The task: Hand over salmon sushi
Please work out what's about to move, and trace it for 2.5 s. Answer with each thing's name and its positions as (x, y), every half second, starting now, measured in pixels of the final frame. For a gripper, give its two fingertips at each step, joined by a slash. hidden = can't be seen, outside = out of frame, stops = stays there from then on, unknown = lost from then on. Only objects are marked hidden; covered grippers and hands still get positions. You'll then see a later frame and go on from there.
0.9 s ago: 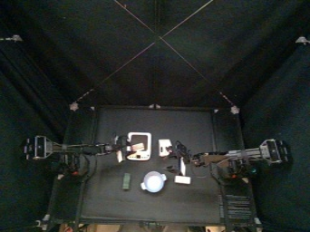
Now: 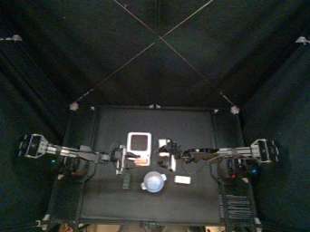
robot's right gripper: (156, 164)/(157, 153) (151, 164)/(151, 152) (150, 166)/(150, 154) (150, 170)/(150, 158) (150, 169)/(150, 158) (150, 167)/(150, 158)

